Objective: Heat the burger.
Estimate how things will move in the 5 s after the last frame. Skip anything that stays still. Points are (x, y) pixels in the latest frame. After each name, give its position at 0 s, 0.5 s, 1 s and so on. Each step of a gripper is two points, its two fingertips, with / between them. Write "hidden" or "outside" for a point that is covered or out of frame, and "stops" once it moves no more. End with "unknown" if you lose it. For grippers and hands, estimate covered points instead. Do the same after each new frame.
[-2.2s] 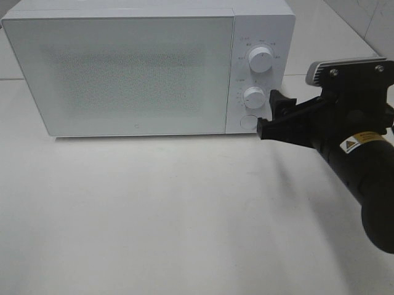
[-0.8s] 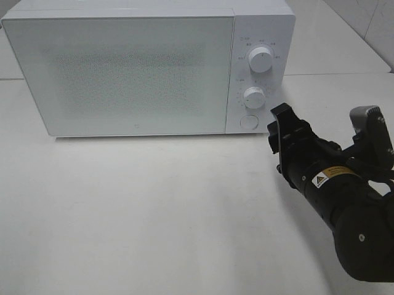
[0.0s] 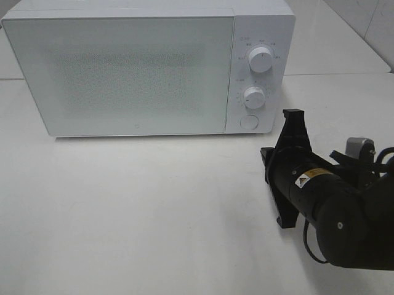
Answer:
white microwave door: (126, 75) (126, 75) (126, 75) (126, 75) (126, 75) (126, 75) (126, 76) (107, 98) (84, 124) (75, 134) (75, 134)
right gripper: (264, 157)/(264, 149) (257, 144)/(257, 137) (253, 138)/(253, 131) (249, 132)/(249, 126) (247, 128)/(247, 122) (247, 126)/(247, 120) (246, 124)/(246, 118) (246, 124)/(246, 118) (246, 124)/(246, 119) (247, 123)/(247, 117) (247, 133)/(249, 127)

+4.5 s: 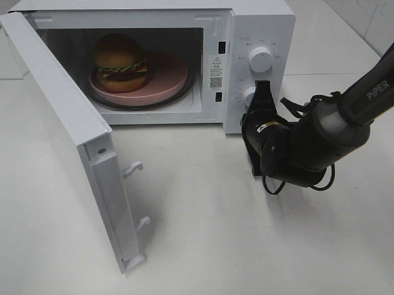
right gripper: (247, 123)/(247, 117) (247, 133)/(249, 127) (241, 144)/(248, 143) (222, 152)/(243, 174) (237, 164)/(260, 180) (298, 179)/(268, 166) (313, 173)/(264, 166) (293, 152)/(251, 146) (243, 141)/(209, 135) (207, 132)/(183, 125) (180, 128)/(163, 120)

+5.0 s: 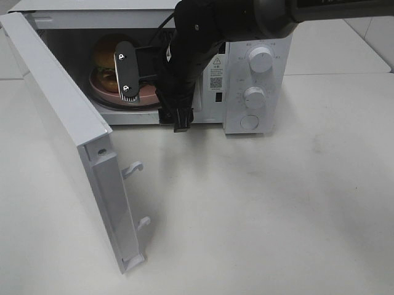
pink plate: (139, 79) (139, 79) (139, 79) (153, 75) (152, 77) (147, 79) (144, 79) (144, 83) (155, 95) (178, 110) (201, 122)
burger: (120, 63) (120, 63) (120, 63) (135, 60) (134, 63) (128, 61) (125, 63) (123, 67) (131, 77) (154, 92) (177, 103)
right gripper: (180, 128)/(163, 120) (164, 128)/(151, 117) (160, 114)/(155, 103) (166, 103)/(165, 91) (167, 106)/(166, 93) (167, 108)/(166, 95) (170, 107)/(168, 94) (175, 110)/(173, 97) (190, 121)/(188, 107) (217, 136)/(214, 121) (246, 149)/(243, 134)

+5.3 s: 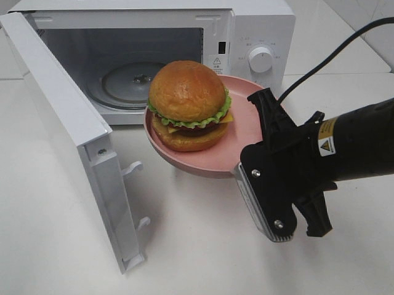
pink plate: (214, 127) (251, 136) (290, 143) (337, 134) (364, 126) (392, 117) hidden hidden hidden hidden hidden
burger: (190, 106) (224, 112) (261, 116) (305, 105) hidden hidden hidden hidden hidden hidden hidden
right gripper: (263, 154)/(261, 140) (293, 182)/(288, 167) (324, 204)/(317, 190) (357, 197)/(352, 181) outside outside outside outside outside (385, 214)/(393, 203) (380, 214)/(393, 201)

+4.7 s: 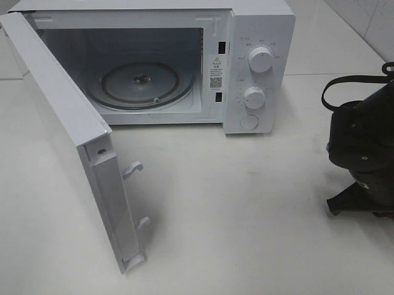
right gripper: (385, 214)/(393, 203) (375, 214)/(393, 200) (366, 201)/(386, 192) (358, 188)/(379, 184) (353, 183)/(377, 181) outside outside outside outside outside outside

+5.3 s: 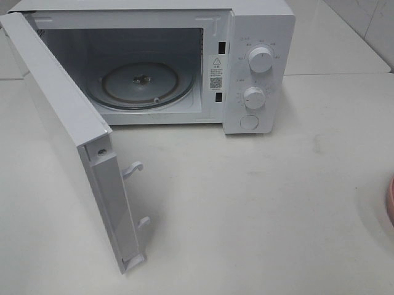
white microwave door: (75, 134) (75, 134) (75, 134) (75, 134) (75, 134) (75, 134) (75, 134) (102, 117) (122, 94) (126, 79) (126, 75)
left gripper: outside outside outside outside outside outside (31, 103)/(24, 147) (75, 101)/(81, 140) (119, 85)/(137, 116) (151, 68)/(178, 91) (169, 64)/(198, 87)

